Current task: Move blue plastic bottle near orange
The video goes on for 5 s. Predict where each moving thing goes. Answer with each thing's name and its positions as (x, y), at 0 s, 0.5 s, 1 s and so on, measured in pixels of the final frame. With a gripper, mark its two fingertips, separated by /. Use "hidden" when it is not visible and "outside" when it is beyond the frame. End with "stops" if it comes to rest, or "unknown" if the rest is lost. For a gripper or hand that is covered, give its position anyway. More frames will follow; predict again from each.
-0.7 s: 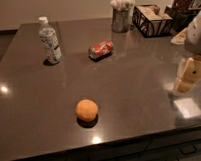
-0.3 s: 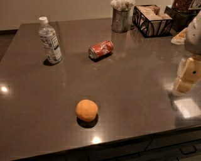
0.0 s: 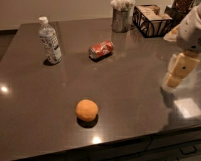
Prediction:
clear plastic bottle with blue label: (50, 42) (50, 42) (50, 42) (50, 42) (50, 42) (50, 42) (50, 42) (50, 42) (50, 42) (52, 41) (59, 40)
robot gripper with tan fingers: (166, 89)/(165, 38) (138, 75)/(142, 30) (111, 64)/(121, 24) (87, 56)/(102, 19) (68, 50)/(86, 16) (55, 48)/(74, 15) (44, 48)/(63, 16) (42, 45)/(56, 22) (40, 42)/(50, 28) (42, 40)/(50, 30) (50, 40)/(58, 29)

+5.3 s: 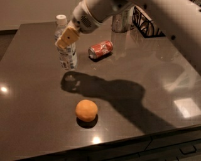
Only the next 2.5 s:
clear plastic bottle with blue label: (66, 44) (75, 54) (83, 63) (84, 70) (85, 76) (85, 76)
robot gripper with tan fingers: (58, 46)/(65, 33) (69, 57)/(75, 42) (78, 67)/(83, 50) (80, 75)/(86, 57) (81, 81)/(87, 63) (81, 83)/(87, 58)

